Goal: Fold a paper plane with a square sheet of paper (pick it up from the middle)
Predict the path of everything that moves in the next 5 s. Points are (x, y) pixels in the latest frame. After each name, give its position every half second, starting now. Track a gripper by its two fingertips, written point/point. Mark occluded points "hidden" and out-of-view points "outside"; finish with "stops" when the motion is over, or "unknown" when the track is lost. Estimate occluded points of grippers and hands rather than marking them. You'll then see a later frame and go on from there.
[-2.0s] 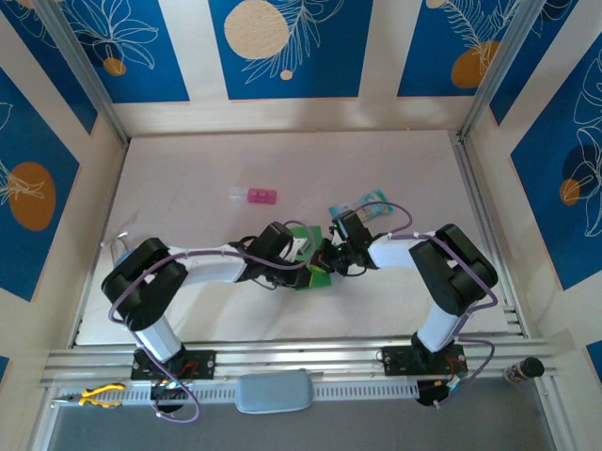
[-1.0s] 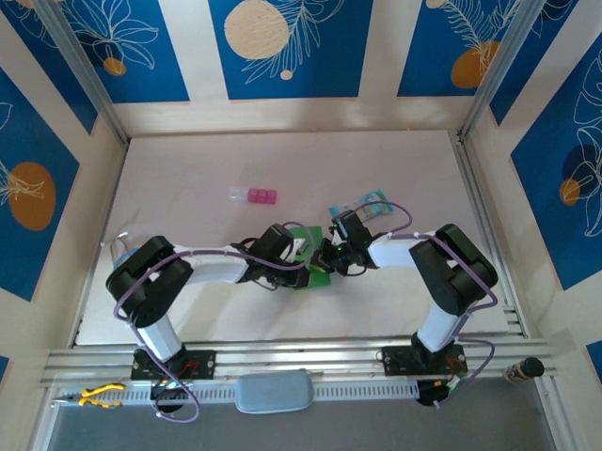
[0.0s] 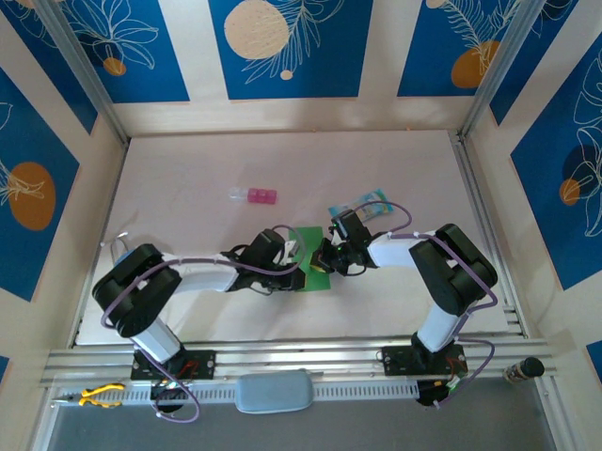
robot's left gripper: (303, 283)/(305, 283) (303, 280)/(305, 280) (299, 283)/(300, 283) (289, 293)/(291, 293) (303, 272)/(304, 272) (301, 278)/(302, 278) (301, 278)/(301, 278) (300, 278)/(300, 278) (299, 279)/(300, 279) (302, 271)/(302, 271) (310, 272)/(310, 272)
robot's right gripper: (313, 264)/(313, 264) (313, 264)/(313, 264) (313, 265)/(313, 265) (313, 265)/(313, 265) (312, 265)/(312, 265) (312, 265)/(312, 265) (310, 268)/(310, 268) (324, 253)/(324, 253) (316, 257)/(316, 257) stops

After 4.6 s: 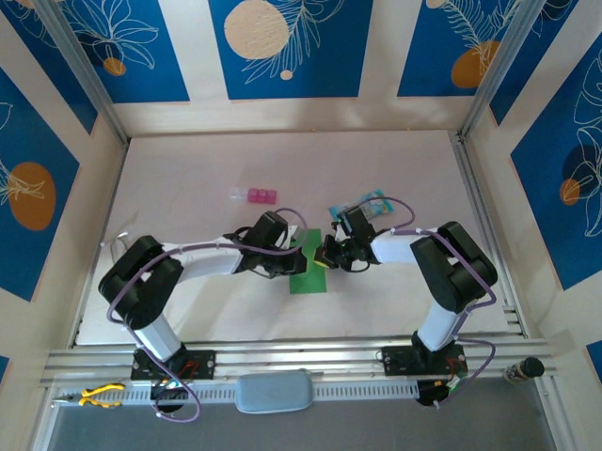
robot's left gripper: (305, 269)/(306, 269) (310, 272)/(310, 272) (303, 277)/(304, 277) (293, 287)/(293, 286) (282, 295)/(283, 294) (294, 275)/(295, 274) (295, 281)/(296, 281) (295, 281)/(295, 280) (294, 281)/(294, 280) (302, 257)/(303, 256) (294, 269)/(295, 268)
robot's right gripper: (316, 260)/(316, 260) (316, 260)/(316, 260) (315, 260)/(315, 260) (314, 260)/(314, 260) (314, 261)/(314, 261) (314, 260)/(314, 260) (314, 260)/(314, 260) (308, 269)/(308, 269) (321, 257)/(321, 257) (318, 268)/(324, 271) (316, 280)/(324, 283)

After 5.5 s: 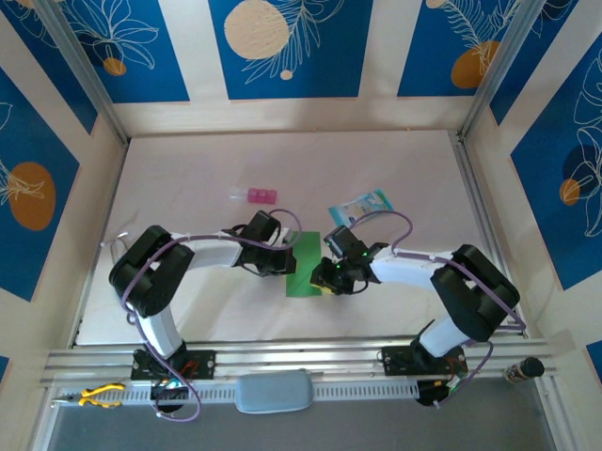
green folded paper: (304, 265) (303, 264) (303, 263) (304, 263) (307, 260) (316, 254) (331, 250) (303, 252) stops
robot's left gripper: (294, 270)/(295, 270) (294, 270)/(295, 270) (294, 270)/(295, 270) (295, 270)/(295, 270) (293, 268)/(296, 268) (266, 235)/(279, 236) (209, 236)/(242, 233) (190, 240)/(224, 233) (212, 245)/(237, 241) (257, 256)/(269, 252) (270, 258)/(280, 254)
robot's right gripper: (315, 283)/(323, 287) (304, 272)/(316, 278) (305, 263)/(316, 269) (308, 256)/(316, 260) (311, 257)/(313, 258) (320, 238)/(322, 238) (331, 232)/(333, 231) (293, 246)/(296, 244) (287, 249)/(300, 248) (323, 253)/(324, 253) (317, 255)/(317, 256)

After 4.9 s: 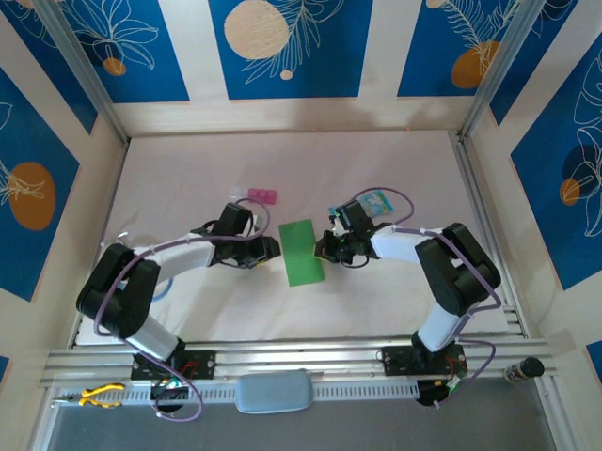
robot's left gripper: (268, 258)/(279, 254) (275, 258)/(285, 253) (280, 259)/(287, 255) (282, 259)/(288, 256) (283, 258)/(287, 256) stops
robot's right gripper: (317, 254)/(317, 254) (316, 258)/(316, 258) (316, 258)/(316, 258) (314, 258)/(314, 258) (314, 259)/(314, 259) (314, 259)/(314, 259) (314, 259)/(314, 259) (311, 260)/(315, 261) (293, 265)/(304, 260) (278, 287)/(286, 272) (285, 282)/(291, 272)

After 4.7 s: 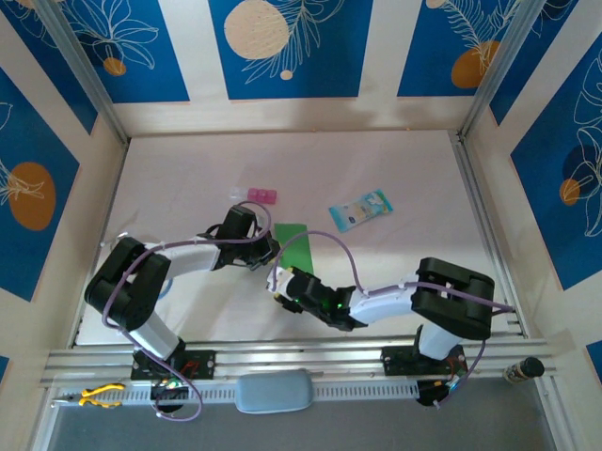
robot's left gripper: (281, 253)/(281, 253) (281, 254)/(281, 254) (280, 254)/(281, 254) (263, 252)/(274, 245) (280, 232)/(284, 230) (287, 242)/(290, 241) (286, 251)/(288, 250) stops
robot's right gripper: (281, 286)/(289, 272) (286, 280)/(290, 273) (289, 274)/(289, 274) (290, 277)/(290, 277) (286, 282)/(286, 282) (285, 282)/(285, 282) (285, 281)/(285, 281) (289, 276)/(289, 276) (294, 270)/(294, 270) stops

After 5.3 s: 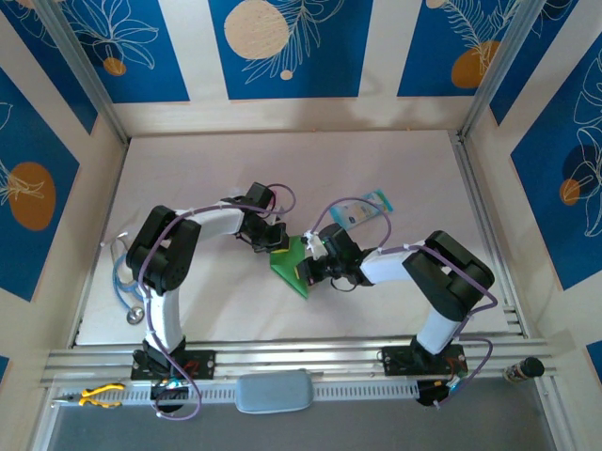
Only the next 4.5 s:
robot's left gripper: (286, 251)/(288, 250) (286, 251)/(288, 250) (286, 251)/(288, 250) (285, 250)/(289, 249) (279, 243)/(280, 243) (285, 268)/(286, 267) (288, 268)/(288, 268) (286, 273)/(287, 273) stops

